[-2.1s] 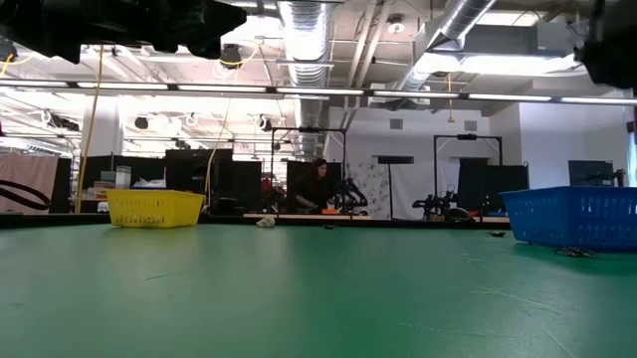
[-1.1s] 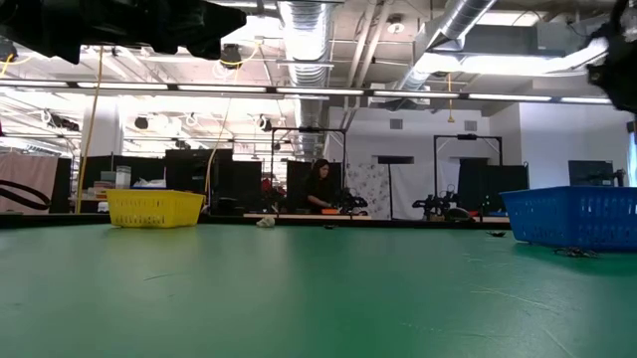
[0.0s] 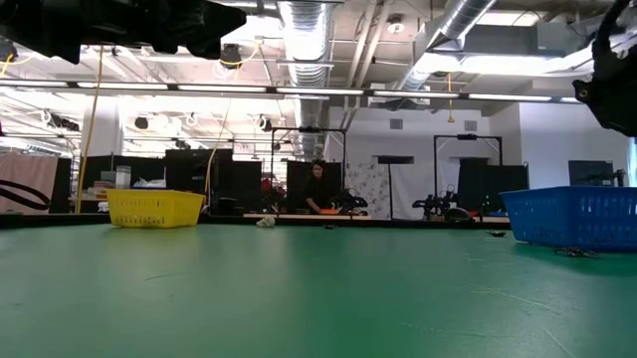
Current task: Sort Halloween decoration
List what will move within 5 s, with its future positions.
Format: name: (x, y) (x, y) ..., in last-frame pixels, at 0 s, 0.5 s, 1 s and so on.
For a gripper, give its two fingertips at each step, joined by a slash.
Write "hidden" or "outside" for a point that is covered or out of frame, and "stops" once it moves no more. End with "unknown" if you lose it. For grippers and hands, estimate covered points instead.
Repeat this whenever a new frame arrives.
robot's left gripper: (242, 12)/(241, 12) (242, 13)/(241, 12) (242, 13)/(241, 12) (242, 13)/(241, 12) (242, 13)/(241, 12) (242, 13)/(241, 12) (242, 13)/(240, 12) (240, 13)/(239, 13) (240, 15)/(239, 14) (230, 37)/(228, 36) (230, 37)/(228, 36)
robot's right gripper: outside outside outside outside outside outside (559, 140)/(567, 132) (565, 178)/(580, 165) (467, 181)/(494, 174) (475, 226)/(507, 224) (477, 237)/(508, 235)

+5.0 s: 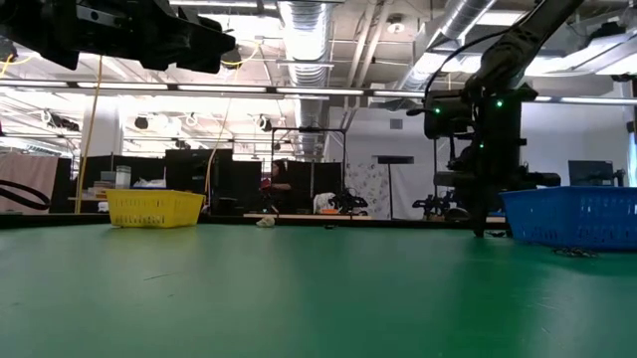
black toy bat: (497, 234) (497, 234) (495, 234) (494, 234) (493, 234) (493, 234) (493, 234) (494, 235) (480, 235) stops
robot's right gripper: (477, 237)/(508, 235) (484, 237)/(509, 236) (494, 238)/(509, 237) (481, 214)/(494, 215) (478, 222)/(500, 222) (469, 226)/(501, 226) (478, 242)/(513, 244) (489, 240)/(502, 241) (460, 210)/(468, 210) (467, 201)/(480, 201) (456, 226)/(486, 229)

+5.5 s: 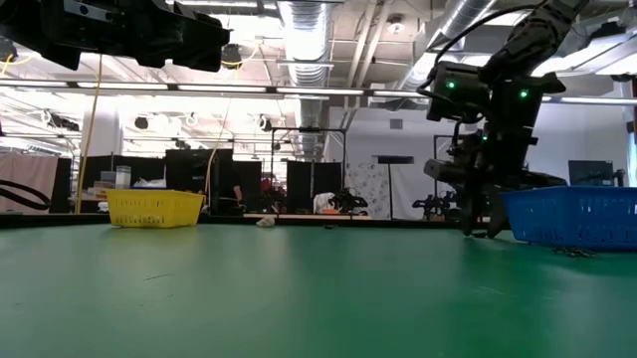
black toy bat: (480, 235) (461, 222) (466, 174) hidden hidden hidden hidden hidden hidden hidden hidden
white toy skull: hidden hidden hidden hidden hidden hidden hidden hidden (492, 170) (337, 172) (181, 173)
robot's left gripper: (225, 30)/(223, 29) (225, 31)/(223, 30) (224, 33)/(222, 32) (224, 37)/(221, 36) (227, 38)/(225, 37) (227, 40)/(225, 39) (227, 41)/(225, 40) (226, 43)/(224, 42) (223, 55)/(221, 54) (217, 84)/(216, 84) (188, 57)/(187, 57)
robot's right gripper: (466, 233)/(490, 235) (465, 228)/(474, 229) (431, 177)/(440, 179) (574, 137)/(586, 135) (609, 140)/outside outside outside outside (444, 161)/(445, 162) (247, 129)/(247, 130) (186, 167)/(187, 168)

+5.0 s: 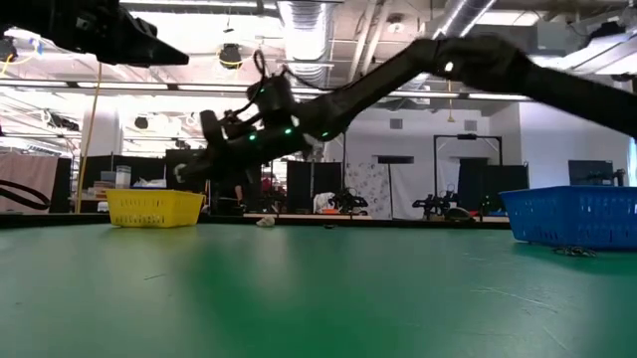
small black decoration: (329, 227) (329, 227) (329, 227) (329, 227) (329, 227) (329, 227) hidden (327, 227) (320, 228) (321, 227) (316, 225)
robot's left gripper: (188, 57)/(187, 57) (187, 52)/(186, 52) (237, 101)/(236, 101) (301, 196)/(302, 196) (323, 207)/(331, 205) (326, 220)/(337, 216) (337, 228)/(348, 222) (314, 233)/(322, 229) (309, 231)/(314, 231) stops
robot's right gripper: (186, 167)/(187, 168) (189, 160)/(195, 169) (322, 136)/(328, 143) (392, 93)/(392, 99) (454, 120)/(455, 127) (454, 128)/(454, 135) (438, 135)/(440, 143) stops

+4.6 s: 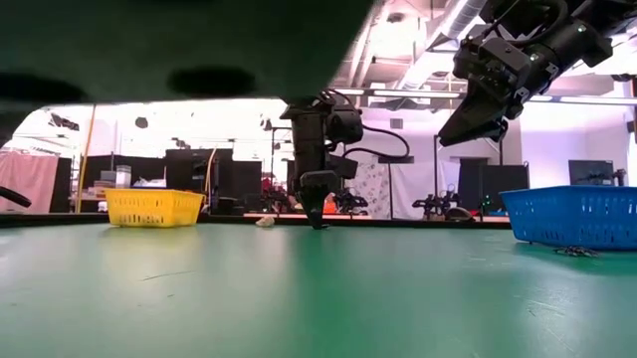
small black decoration: (321, 227) (315, 225) (414, 161) (520, 93) hidden hidden hidden hidden hidden hidden hidden
black toy spider: (575, 253) (575, 253) (575, 253) (575, 253) (575, 253) (575, 253) (575, 253) (575, 253) (546, 251) (459, 245) (401, 242)
robot's left gripper: (310, 231)/(311, 232) (309, 229)/(310, 229) (358, 153)/(357, 146) (519, 84)/(523, 81) (544, 125)/(553, 124) (460, 105)/(465, 105) (263, 103)/(259, 102) (224, 51)/(217, 48) (222, 55)/(212, 52) (222, 54)/(213, 52) (222, 59)/(212, 57)
robot's right gripper: (438, 137)/(439, 144) (438, 138)/(440, 145) (449, 126)/(451, 135) (494, 59)/(491, 72) (501, 39)/(498, 54) (501, 40)/(497, 56) (485, 65)/(478, 85) (531, 163)/(527, 173) (622, 239)/(589, 232) (566, 255)/(533, 247) (405, 206)/(400, 203)

